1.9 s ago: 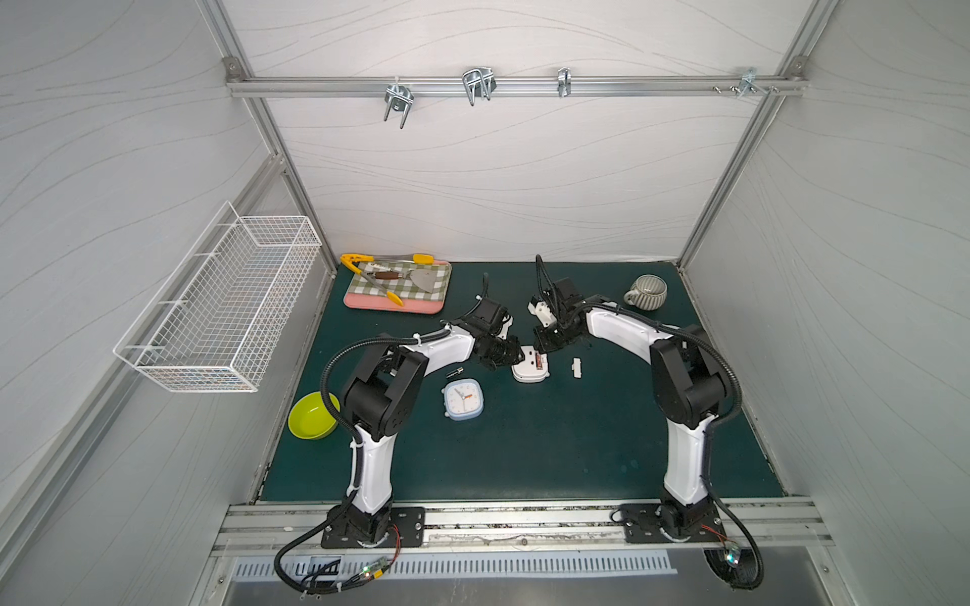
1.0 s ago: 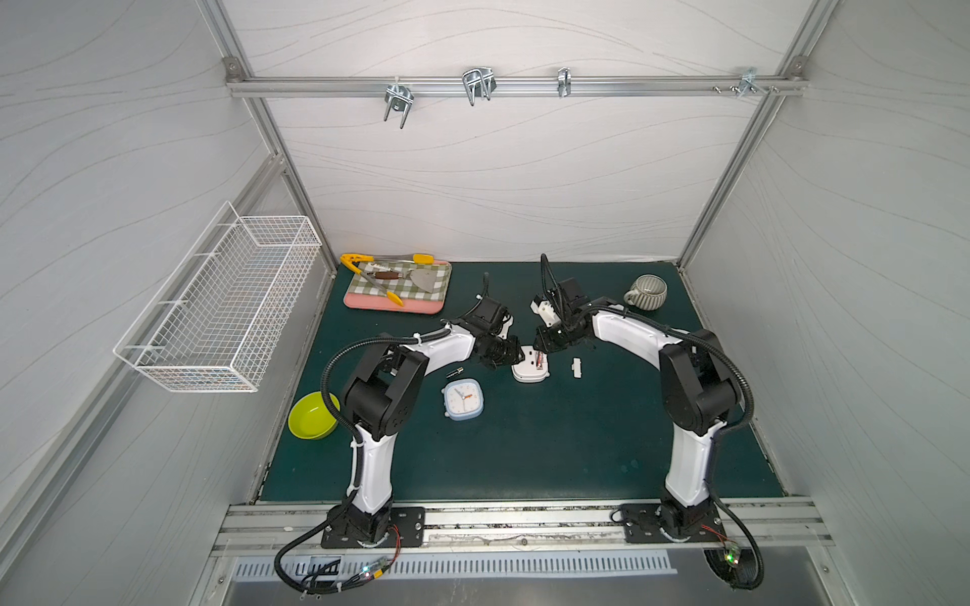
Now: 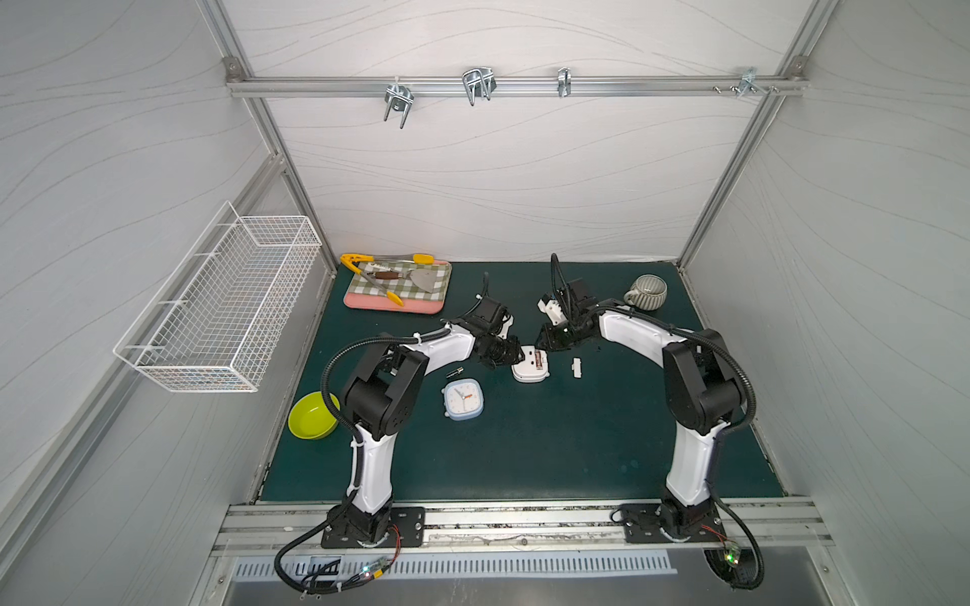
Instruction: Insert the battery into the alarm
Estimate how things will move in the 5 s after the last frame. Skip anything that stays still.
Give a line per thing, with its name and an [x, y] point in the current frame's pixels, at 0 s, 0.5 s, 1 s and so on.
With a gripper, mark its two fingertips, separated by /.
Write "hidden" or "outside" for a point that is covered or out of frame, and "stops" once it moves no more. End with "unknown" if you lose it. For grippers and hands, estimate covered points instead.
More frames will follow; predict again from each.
white battery cover: [576, 367] [576, 367] [576, 367] [576, 367] [576, 367] [576, 367] [576, 367] [576, 367] [576, 367] [575, 363] [568, 345]
left gripper: [524, 356]/[523, 361] [524, 356]/[523, 361] [524, 356]/[523, 361] [524, 356]/[523, 360] [523, 355]/[523, 360] [523, 355]/[523, 359] [523, 355]/[523, 359] [523, 355]/[523, 359] [523, 355]/[523, 359] [523, 355]/[523, 359] [537, 345]/[540, 350]
right gripper: [537, 347]/[541, 350] [538, 347]/[543, 350] [537, 347]/[541, 350] [541, 349]/[546, 353] [546, 351]/[550, 357] [550, 353]/[555, 361] [567, 355]/[578, 364] [569, 360]/[580, 366] [571, 363]/[580, 367] [571, 359]/[578, 362] [567, 341]/[571, 345]

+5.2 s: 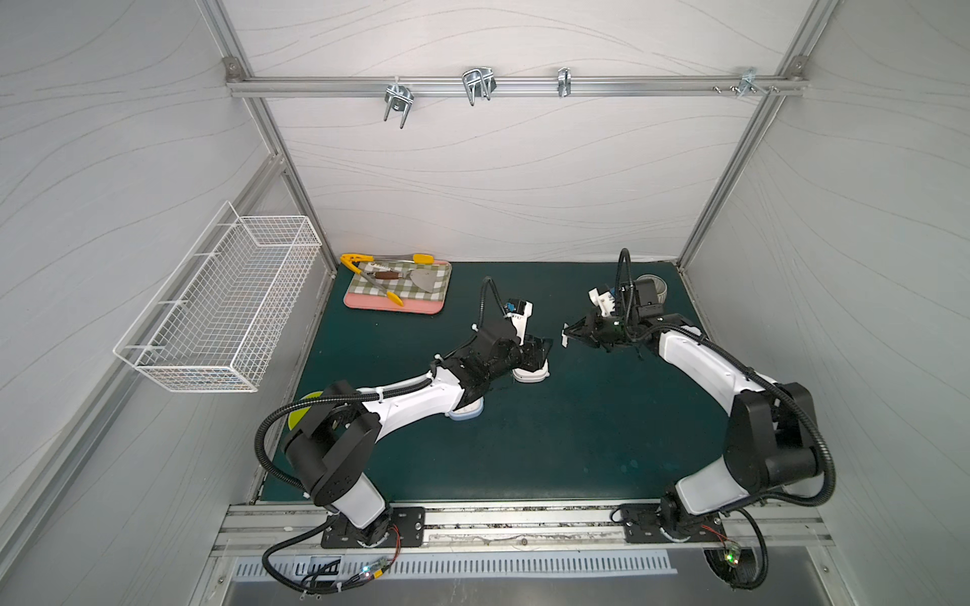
white battery cover: [564, 335] [561, 326] [562, 324] [562, 322] [563, 318] [564, 312] [565, 311] [567, 314] hidden [602, 406] [602, 406]
left gripper: [547, 339]/[552, 344] [553, 326]/[559, 330] [556, 326]/[562, 331] [557, 325]/[563, 331] [556, 322]/[563, 328] [555, 317]/[566, 323] [557, 316]/[567, 322] [560, 318]/[567, 322] [557, 316]/[565, 322] [549, 316]/[557, 323] [537, 333]/[542, 340]
right gripper: [564, 330]/[567, 335] [562, 320]/[564, 326] [563, 320]/[565, 325] [564, 319]/[565, 324] [566, 317]/[567, 321] [570, 313]/[572, 318] [572, 311]/[575, 316] [574, 310]/[577, 314] [574, 309]/[580, 315] [585, 308]/[590, 316] [594, 350]/[601, 360]

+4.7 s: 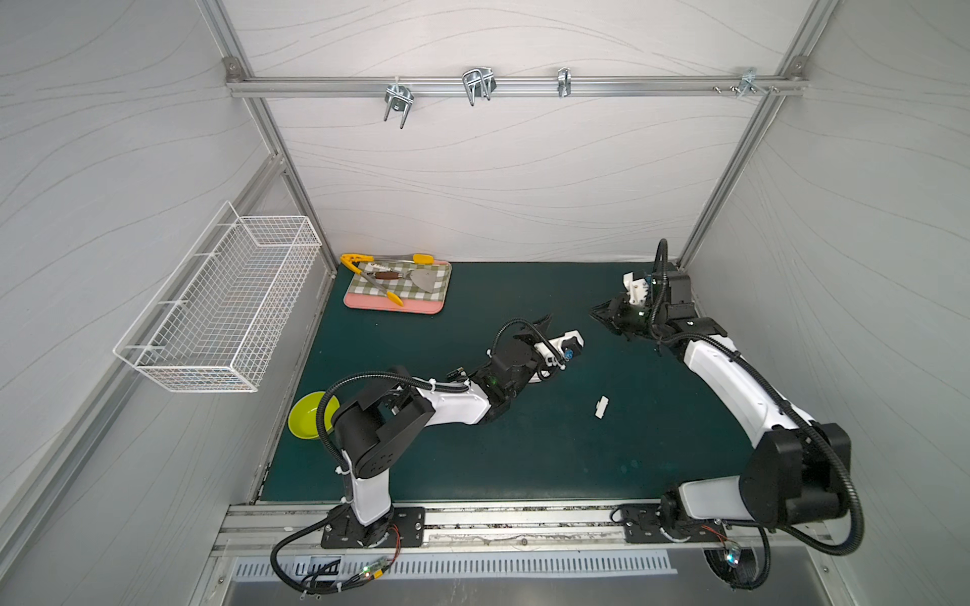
left gripper: [546, 317]/[553, 324] [532, 344]/[535, 350] [537, 358]/[540, 364] [536, 361]/[539, 366] [534, 361]/[537, 366] [533, 360]/[535, 365] stops
right gripper: [593, 308]/[596, 317] [596, 379]/[605, 389] [599, 400]/[605, 411] [583, 395]/[597, 411] [577, 379]/[591, 394] [584, 373]/[591, 384] [584, 388]/[590, 400] [586, 398]/[590, 408] stops

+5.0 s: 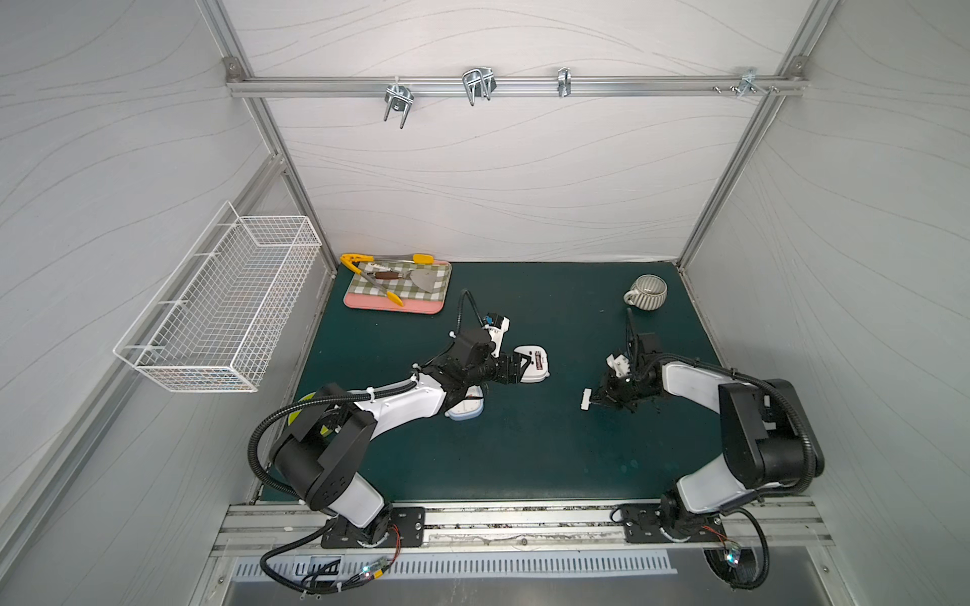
white battery cover: [587, 398] [583, 390] [564, 353] [548, 348] [544, 353] [540, 357] stops
right gripper: [590, 395]/[590, 401] [586, 387]/[586, 392] [567, 350]/[569, 354] [551, 343]/[552, 348] [547, 348]/[548, 352] [543, 352]/[545, 355] stops

